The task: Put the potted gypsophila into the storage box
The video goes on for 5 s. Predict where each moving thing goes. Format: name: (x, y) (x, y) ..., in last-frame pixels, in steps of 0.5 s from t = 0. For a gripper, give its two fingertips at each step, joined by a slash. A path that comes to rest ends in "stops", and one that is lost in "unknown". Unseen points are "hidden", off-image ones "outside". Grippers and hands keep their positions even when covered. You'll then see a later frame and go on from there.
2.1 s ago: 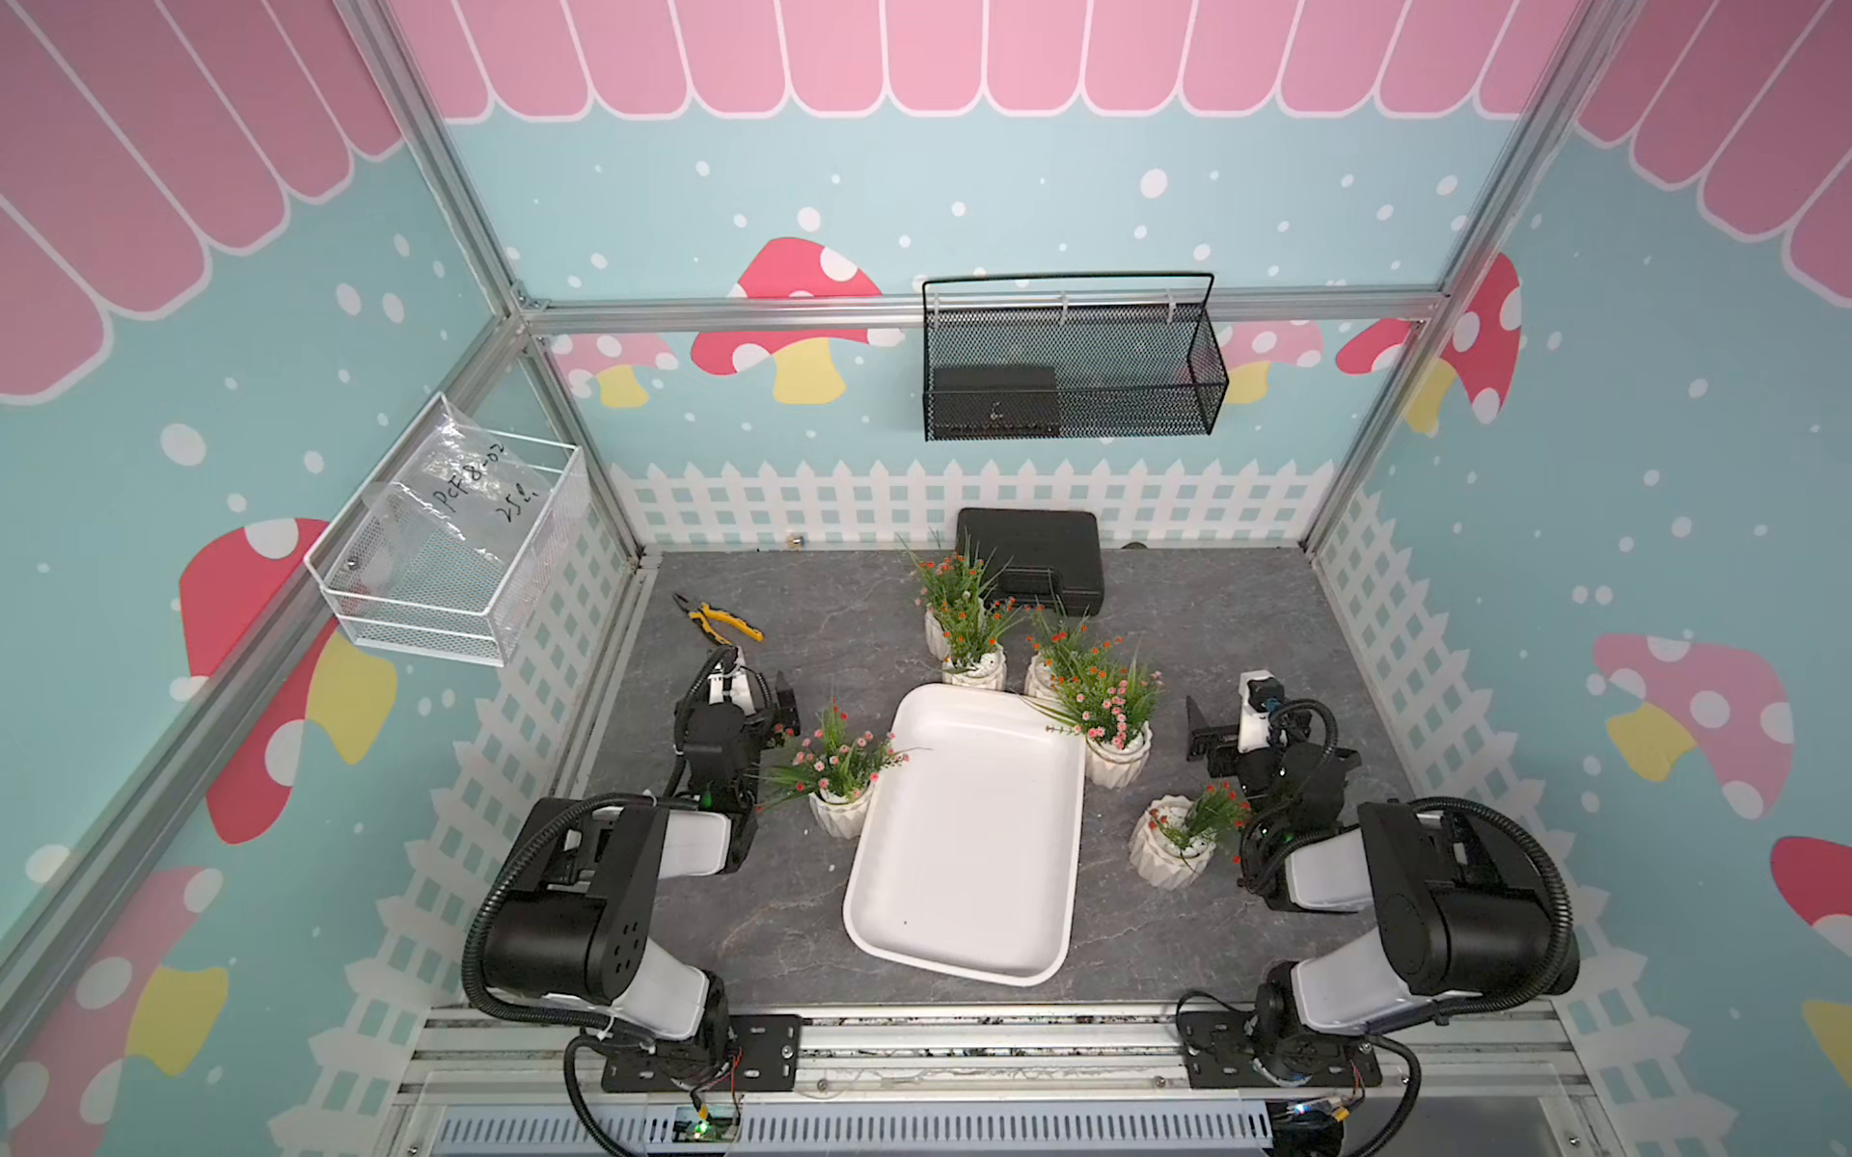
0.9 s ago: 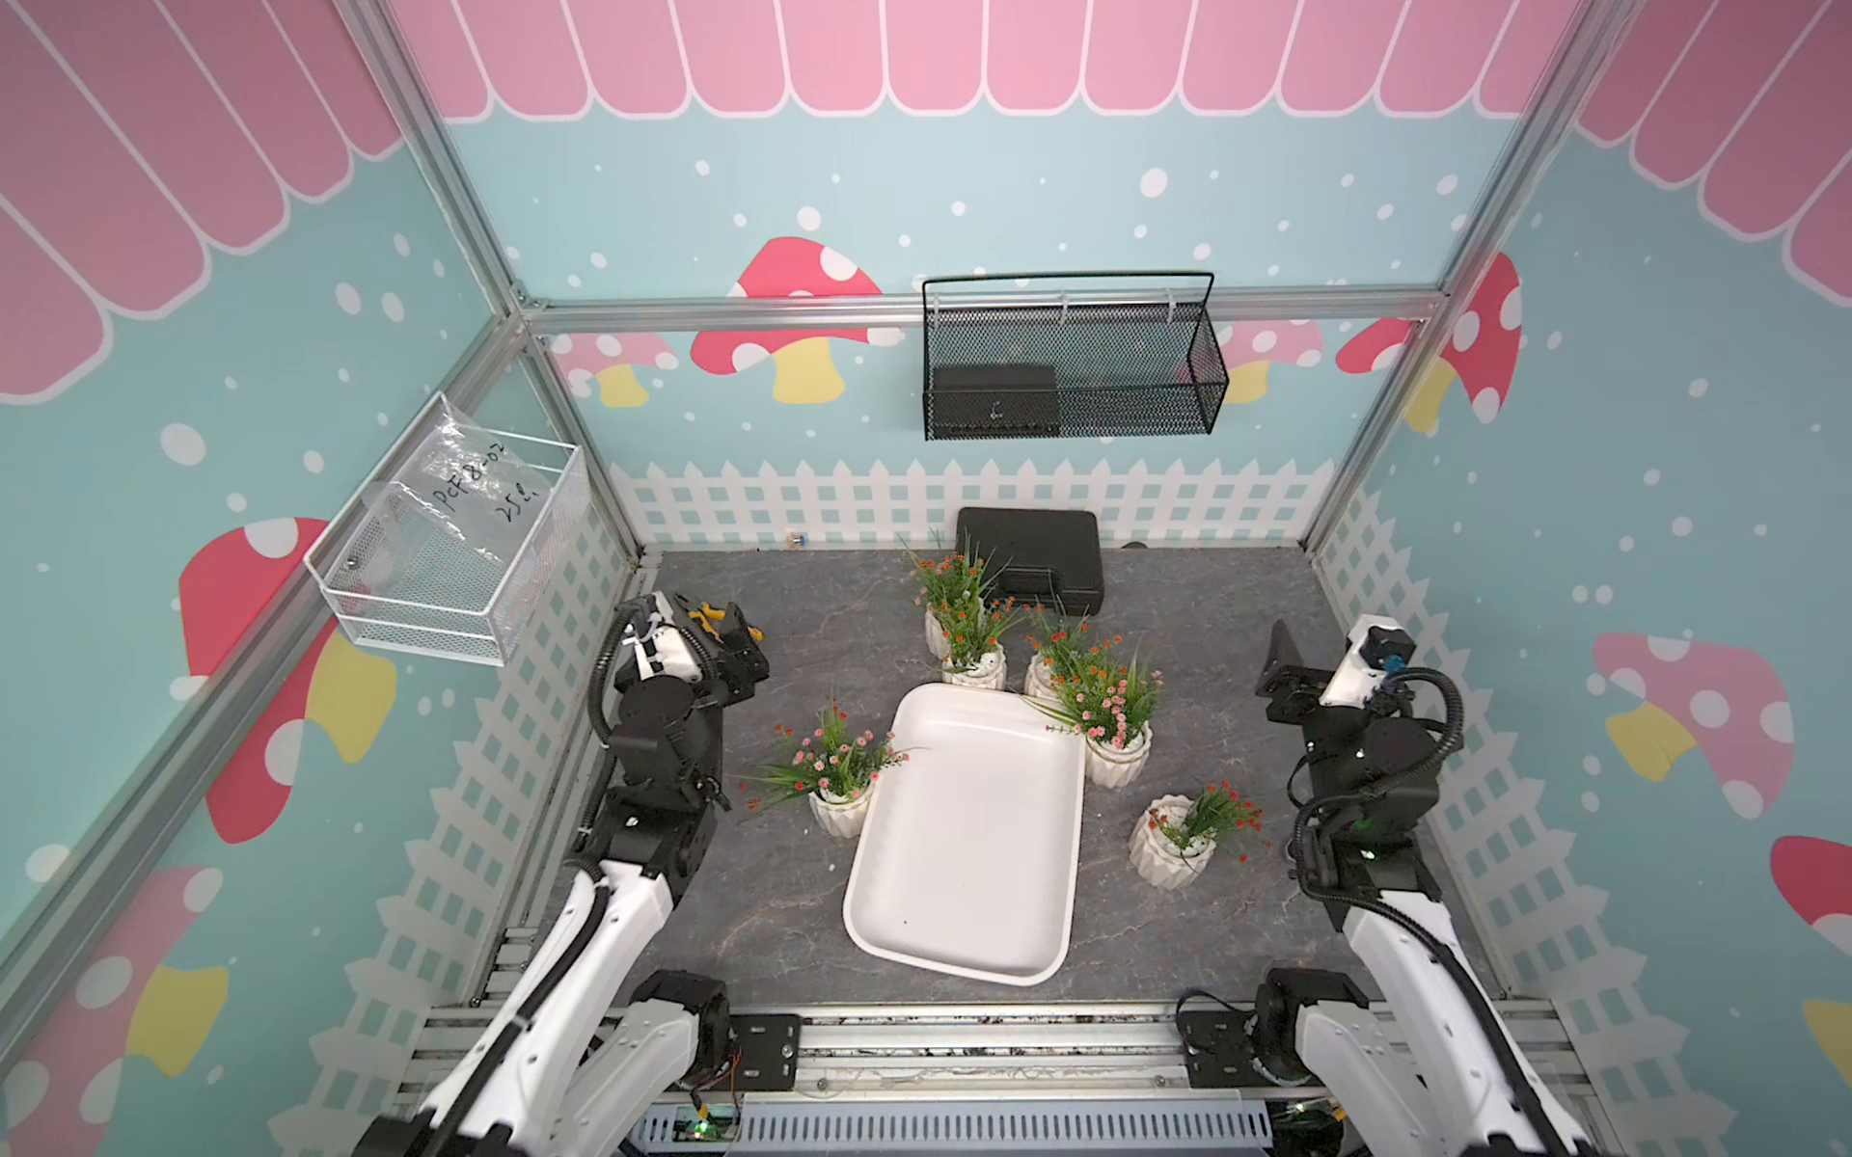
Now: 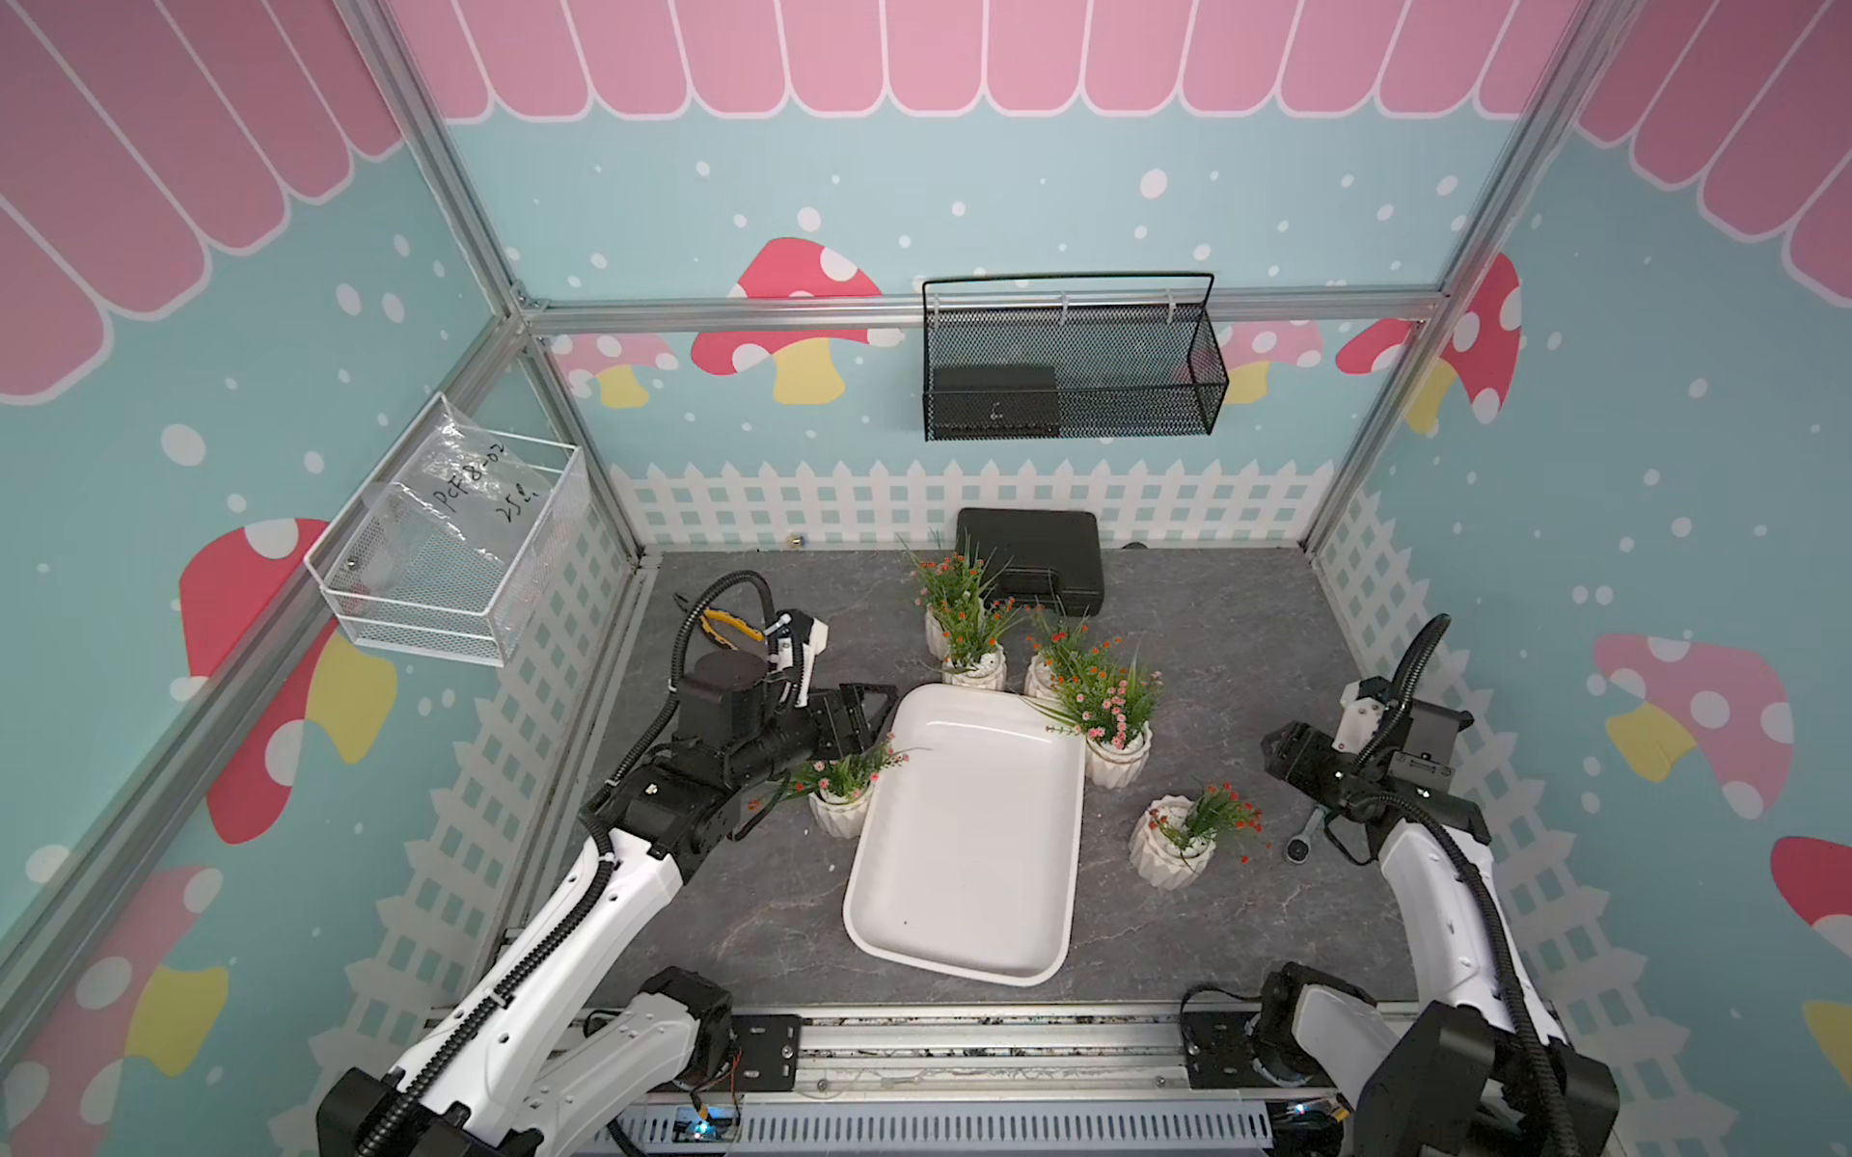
white pot with red flowers: (1184, 836) (1184, 836) (1184, 836) (1184, 836) (1182, 835) (1177, 832) (1175, 824) (1183, 786) (1120, 743) (1032, 716) (956, 712)
robot's left gripper: (850, 696)/(896, 694) (883, 717)/(927, 721) (891, 724)/(934, 729) (892, 727)/(935, 733) (893, 730)/(936, 735) (893, 731)/(937, 736) (894, 730)/(939, 735) (894, 728)/(939, 733) (892, 729)/(938, 732) (853, 730)/(889, 719) (841, 723)/(876, 711)
robot's right gripper: (1266, 741)/(1312, 768) (1264, 760)/(1305, 787) (1274, 781)/(1305, 798) (1250, 854)/(1262, 860) (1214, 852)/(1234, 861) (1201, 835)/(1220, 843) (1201, 831)/(1212, 836) (1214, 792)/(1222, 795) (1202, 731)/(1210, 731) (1050, 697)/(1058, 693) (983, 708)/(991, 703)

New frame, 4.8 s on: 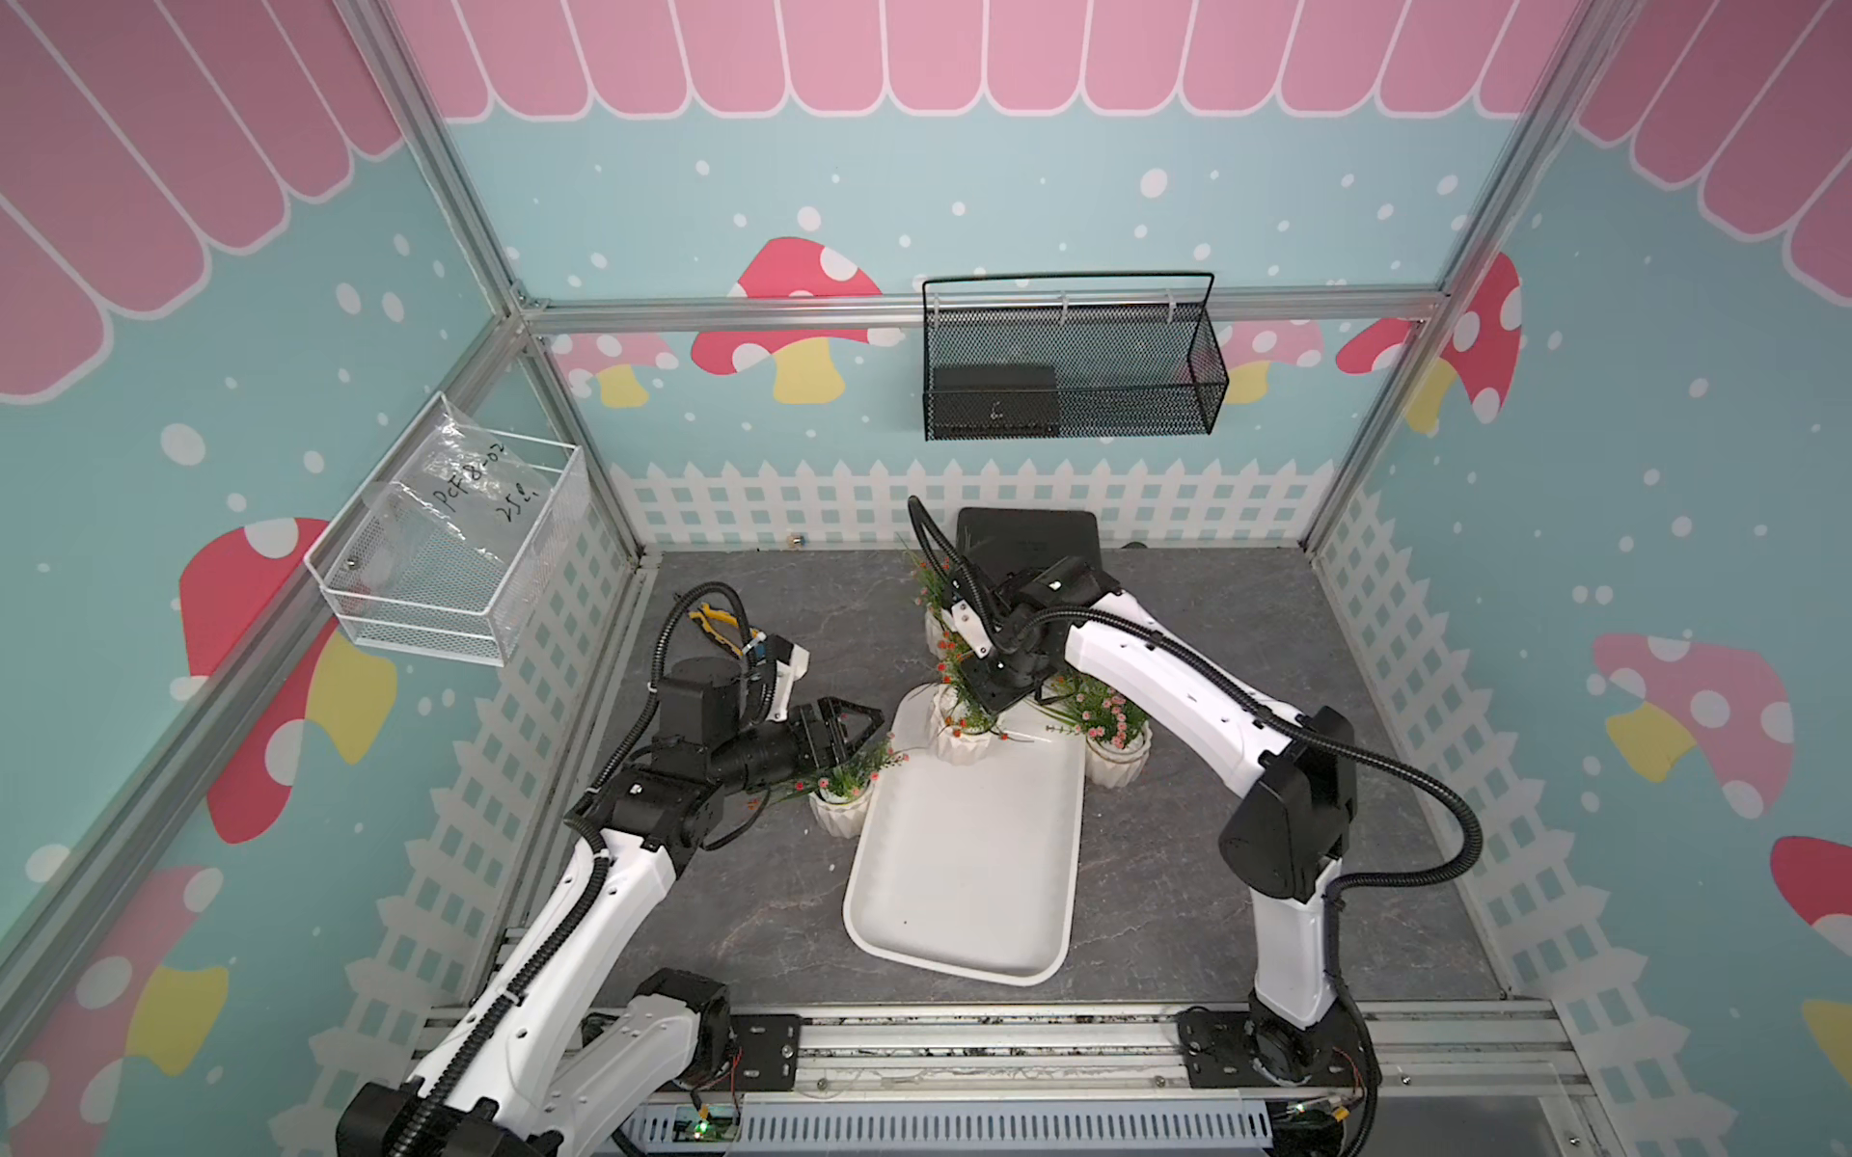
robot's left gripper: (847, 731)/(881, 718) (837, 727)/(874, 717) (833, 728)/(870, 718) (822, 729)/(863, 718) (745, 702)/(792, 686) (693, 765)/(719, 745) (758, 791)/(784, 777) (789, 797)/(811, 787) (799, 789)/(818, 780) stops
robot's right gripper: (990, 695)/(998, 690) (970, 701)/(978, 695) (960, 711)/(967, 705) (951, 707)/(971, 693) (1057, 653)/(1087, 645) (1064, 683)/(1091, 674) (1061, 691)/(1087, 680) (1054, 698)/(1076, 687) (1052, 699)/(1075, 689) (1048, 723)/(1068, 712) (1048, 726)/(1067, 716)

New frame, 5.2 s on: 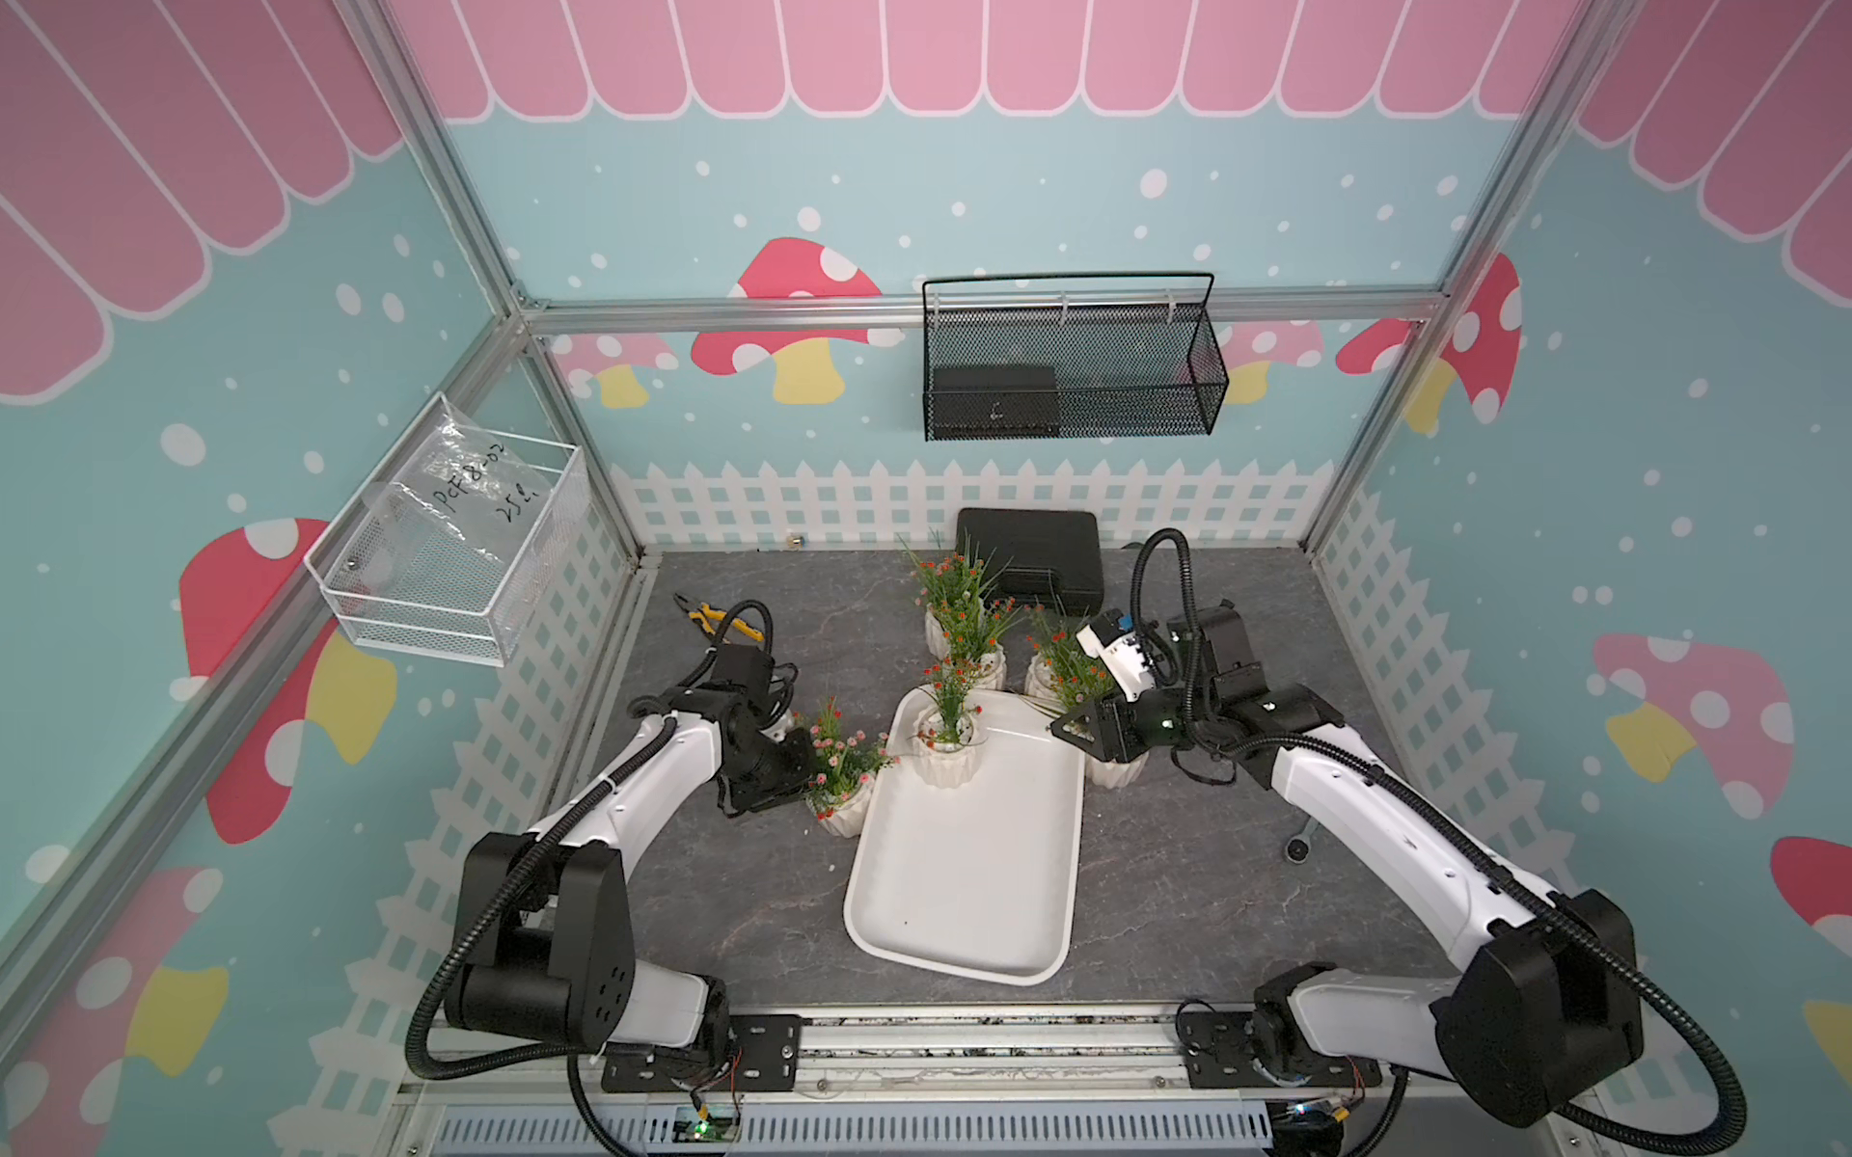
white pot with pink flowers: (842, 778) (839, 778) (840, 750) (886, 721) (975, 732) (1038, 748) (1076, 761) (1071, 758) (1039, 755) stops
robot's left gripper: (807, 793)/(816, 789) (804, 795)/(809, 793) (792, 757)/(797, 756) (851, 719)/(856, 720) (951, 723)/(956, 725) (1015, 719)/(1020, 722) (1047, 737)/(1052, 740) (1049, 734)/(1053, 737) (1010, 728)/(1014, 731) stops
robot's right gripper: (1053, 728)/(1073, 717) (1060, 724)/(1082, 714) (1064, 722)/(1086, 711) (1076, 735)/(1098, 724) (1110, 740)/(1134, 734) (1133, 744)/(1159, 742) stops

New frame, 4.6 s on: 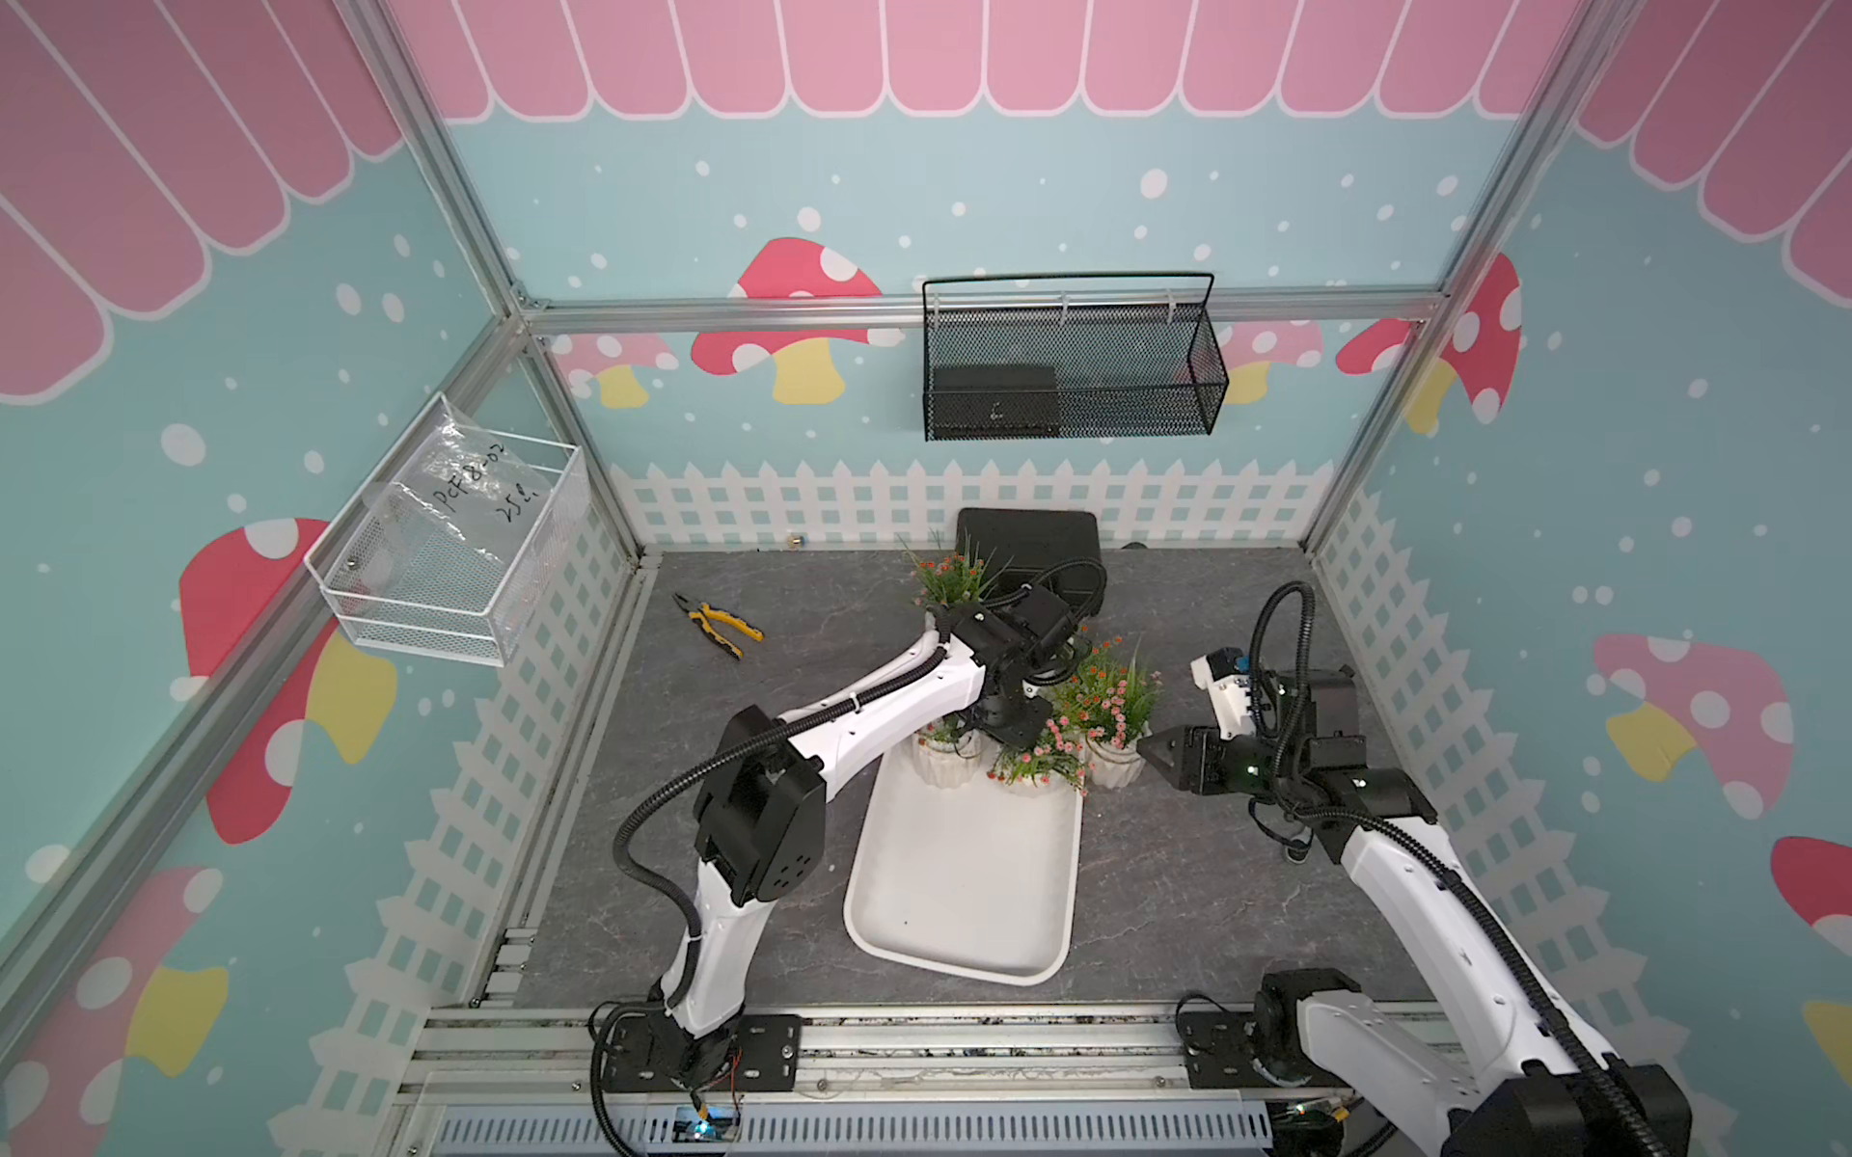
white pot with red flowers: (946, 735) (946, 735) (946, 735) (946, 735) (946, 735) (946, 735) (918, 738) (854, 743) (842, 740) stops
white pot with pink flowers: (1030, 752) (1030, 752) (1030, 747) (1029, 745) (1027, 743) (1026, 741) (996, 735) (929, 723) (914, 714) stops
white rectangular tray: (969, 833) (969, 833) (969, 833) (969, 833) (969, 833) (972, 831) (956, 828) (915, 827) stops
robot's left gripper: (1007, 730)/(1011, 733) (1000, 726)/(1011, 733) (969, 682)/(1004, 700) (834, 761)/(876, 762) (880, 769)/(908, 767) (890, 769)/(902, 767) (869, 776)/(873, 776) (810, 793)/(815, 791) (797, 799)/(801, 797) (767, 780)/(795, 765) (808, 723)/(838, 715)
robot's right gripper: (1139, 745)/(1167, 744) (1138, 747)/(1166, 747) (1142, 744)/(1171, 744) (1145, 742)/(1176, 743) (1136, 751)/(1166, 751) (1136, 754)/(1165, 754) (1135, 753)/(1165, 753) (1133, 751)/(1164, 751) (1137, 749)/(1170, 750) (1173, 743)/(1207, 753) (1157, 766)/(1184, 776)

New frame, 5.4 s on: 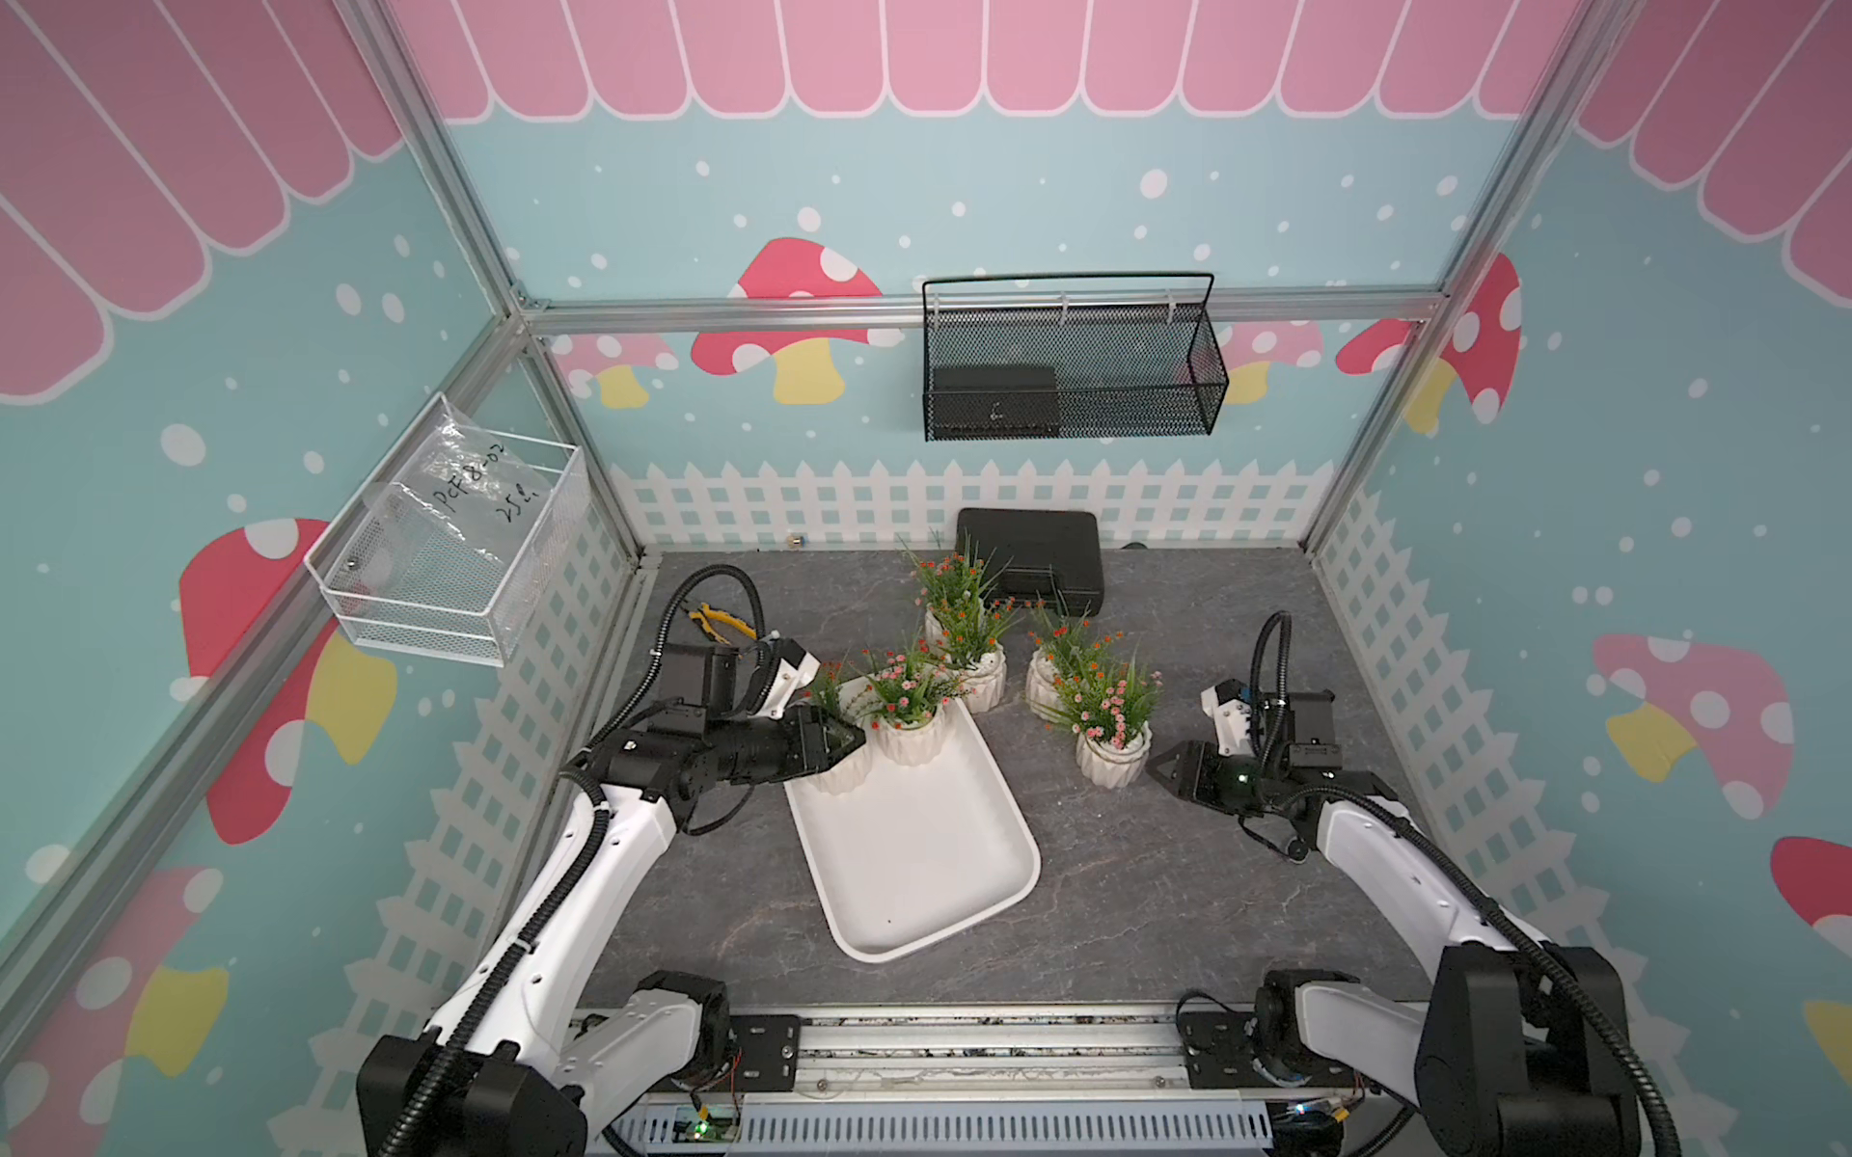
white pot with pink flowers: (1111, 726) (1111, 726) (1110, 726) (1107, 726) (1105, 728) (1105, 733) (1100, 738) (1011, 754) (923, 785) (858, 799) (839, 809)
robot's left gripper: (841, 743)/(863, 738) (856, 737)/(875, 732) (874, 747)/(894, 743) (882, 755)/(902, 751) (859, 757)/(882, 752) (852, 753)/(874, 747) (830, 748)/(854, 741) (811, 748)/(837, 742) (772, 756)/(799, 749) (740, 755)/(767, 744) (746, 754)/(772, 744)
robot's right gripper: (1148, 766)/(1172, 775) (1144, 738)/(1169, 746) (1136, 736)/(1158, 744) (1134, 735)/(1154, 740) (1138, 733)/(1149, 736) (1147, 743)/(1154, 744) (1142, 738)/(1148, 738) (1045, 739)/(1051, 738) (960, 776)/(966, 773) (888, 782)/(894, 779) (865, 791)/(880, 784)

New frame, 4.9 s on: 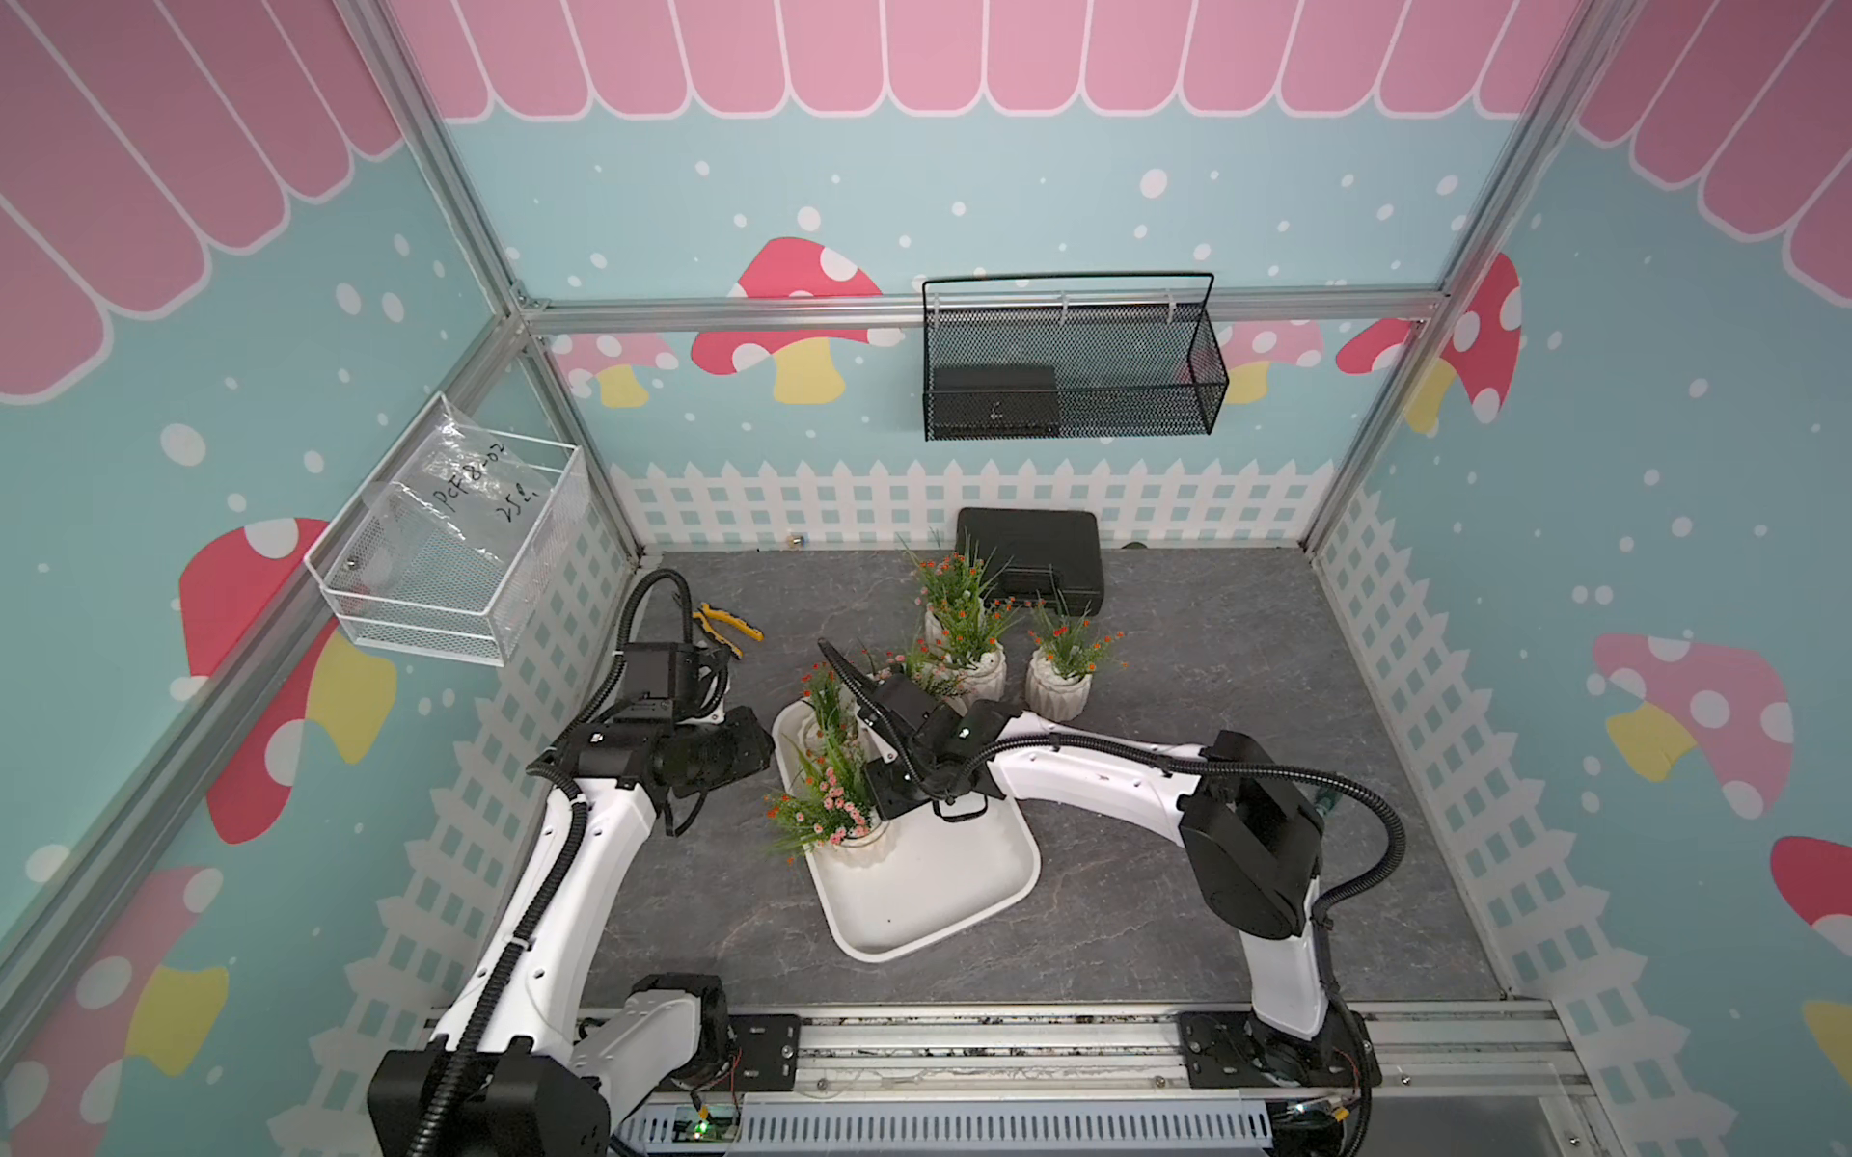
robot's left gripper: (745, 755)/(771, 744) (750, 752)/(778, 741) (832, 731)/(863, 730) (888, 707)/(918, 707) (899, 705)/(928, 705) (905, 708)/(933, 708) (904, 708)/(932, 707) (902, 707)/(930, 706) (902, 707)/(930, 706) (901, 707)/(928, 706) (891, 719)/(919, 718)
robot's right gripper: (873, 794)/(883, 790) (867, 790)/(894, 779) (1032, 731)/(1067, 728) (1112, 702)/(1141, 708) (1097, 681)/(1119, 686) (1088, 664)/(1104, 668) (1078, 656)/(1093, 660) (1076, 655)/(1086, 656) (1090, 669)/(1097, 670) (1111, 664)/(1119, 664) (1101, 682)/(1107, 681)

